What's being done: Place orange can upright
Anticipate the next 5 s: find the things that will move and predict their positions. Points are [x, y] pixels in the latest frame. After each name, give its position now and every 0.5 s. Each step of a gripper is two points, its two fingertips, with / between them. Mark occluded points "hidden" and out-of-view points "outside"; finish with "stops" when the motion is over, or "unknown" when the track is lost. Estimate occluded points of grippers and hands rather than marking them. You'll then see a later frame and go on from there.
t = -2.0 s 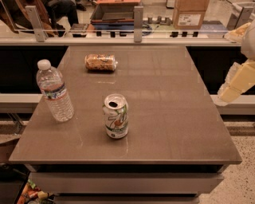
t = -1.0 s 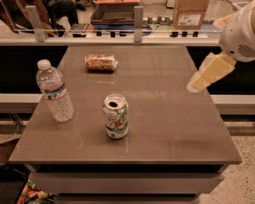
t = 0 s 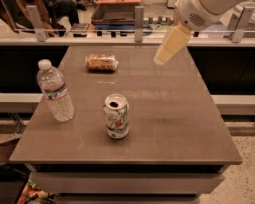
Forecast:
robot gripper: [158, 61]/[175, 12] [148, 45]/[162, 6] [129, 15]/[139, 1] [111, 15]/[122, 1] [93, 15]/[104, 1] [85, 30]/[95, 7] [80, 47]/[90, 18] [95, 62]/[102, 31] [109, 66]/[116, 36] [104, 66]/[111, 38] [98, 66]/[106, 40]

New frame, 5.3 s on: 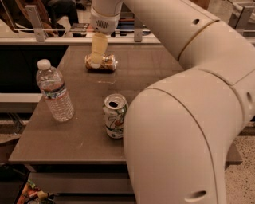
robot gripper: [95, 66]/[103, 42] [93, 67]/[102, 43] [94, 69]/[102, 45] [95, 71]/[103, 47] [96, 72]/[103, 50] [97, 72]/[102, 53] [97, 71]/[101, 55] [96, 70]/[100, 56] [97, 70]/[101, 56] [98, 69]/[102, 55] [98, 68]/[103, 54]

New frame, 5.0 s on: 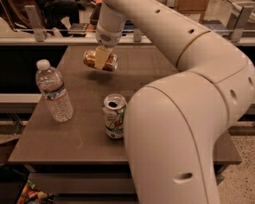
orange can: [100, 61] [103, 47] [103, 36] [103, 29] [103, 32] [104, 36] [106, 40] [106, 43] [107, 48] [106, 52] [106, 55]
robot gripper: [98, 68]/[103, 54] [101, 56]/[106, 40] [102, 45]/[106, 30] [101, 39]/[106, 24] [101, 41]/[106, 26] [102, 45]/[107, 30] [103, 48]/[108, 33] [104, 51]/[108, 36] [104, 56]/[108, 41] [103, 60]/[107, 46] [103, 63]/[107, 48]

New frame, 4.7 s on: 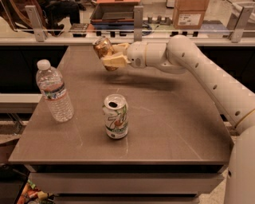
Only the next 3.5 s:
orange can: [106, 53] [106, 55] [106, 57] [107, 58] [107, 58] stops
robot gripper: [103, 61]/[107, 47] [103, 63]/[107, 49] [104, 64]/[108, 50] [104, 65]/[108, 51] [104, 66]/[108, 52] [104, 67]/[108, 53] [104, 67]/[108, 53] [102, 69]/[107, 53]

